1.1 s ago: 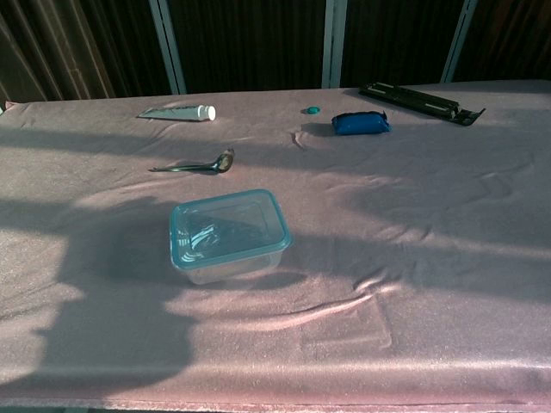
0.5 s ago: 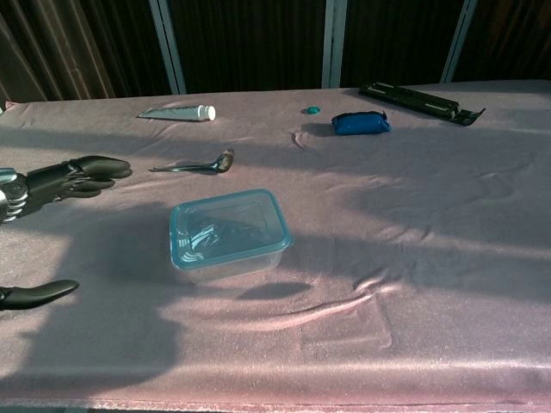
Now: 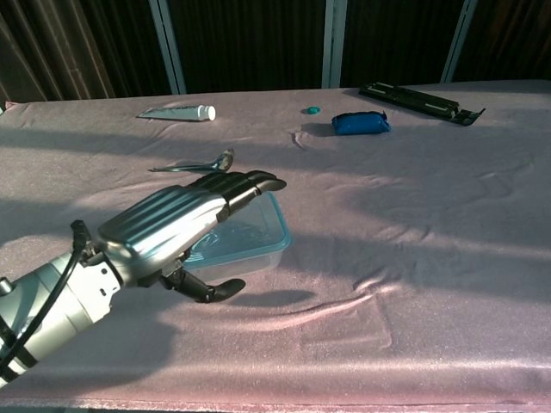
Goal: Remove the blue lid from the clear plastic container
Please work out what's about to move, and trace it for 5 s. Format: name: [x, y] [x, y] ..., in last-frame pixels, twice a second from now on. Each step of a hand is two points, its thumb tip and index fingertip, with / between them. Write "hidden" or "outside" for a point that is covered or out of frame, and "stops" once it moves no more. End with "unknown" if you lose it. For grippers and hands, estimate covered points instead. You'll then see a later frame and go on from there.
blue plastic lid: [229, 228] [225, 224] [218, 221] [231, 226] [257, 235] [273, 242] [273, 245] [269, 245] [265, 245] [262, 245] [261, 245]
clear plastic container: [230, 237] [226, 233] [219, 230] [232, 235] [257, 245] [273, 252] [273, 256] [269, 256] [265, 256] stops
left robot hand: [244, 283]/[284, 184] [230, 263]/[256, 178] [221, 260]/[243, 178] [231, 267]/[254, 182] [255, 278]/[278, 184] [270, 287]/[293, 189] [269, 291]/[294, 193] [266, 291]/[290, 194] [263, 292]/[287, 194] stops
right robot hand: outside outside outside outside [448, 233]/[412, 194] [374, 272]/[342, 238] [342, 282]/[319, 255] [331, 279]/[320, 258] [323, 277]/[317, 259] [319, 274]/[313, 255] [315, 270]/[311, 250]

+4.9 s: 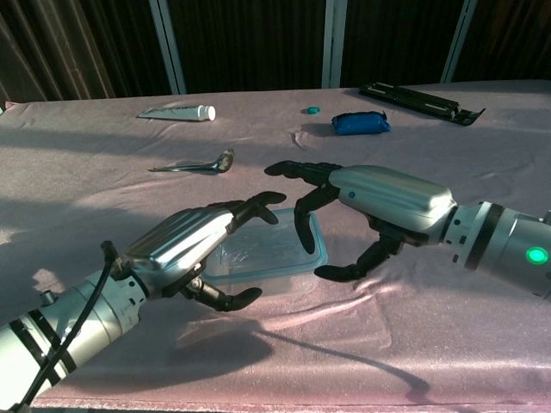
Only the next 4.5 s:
blue plastic lid: [261, 245] [259, 245] [251, 241] [250, 240] [253, 236] [266, 205] [310, 193] [370, 202] [374, 215] [374, 219]
clear plastic container: [261, 256] [260, 256] [251, 253] [251, 254] [257, 257] [251, 248] [248, 252] [244, 266] stops
left robot hand: [260, 291]/[285, 197] [259, 292]/[283, 199] [250, 286]/[272, 195] [249, 287]/[271, 195] [254, 286]/[273, 191] [239, 249]/[266, 157] [209, 225]/[234, 135] [179, 223]/[203, 134] [142, 226]/[167, 136] [43, 230]/[82, 137]
right robot hand: [316, 272]/[311, 252] [313, 261]/[313, 242] [297, 253]/[298, 235] [291, 248]/[290, 231] [285, 250]/[297, 233] [298, 225]/[321, 216] [341, 212]/[363, 204] [400, 221]/[405, 197] [443, 243]/[383, 154] [530, 244]/[457, 139]

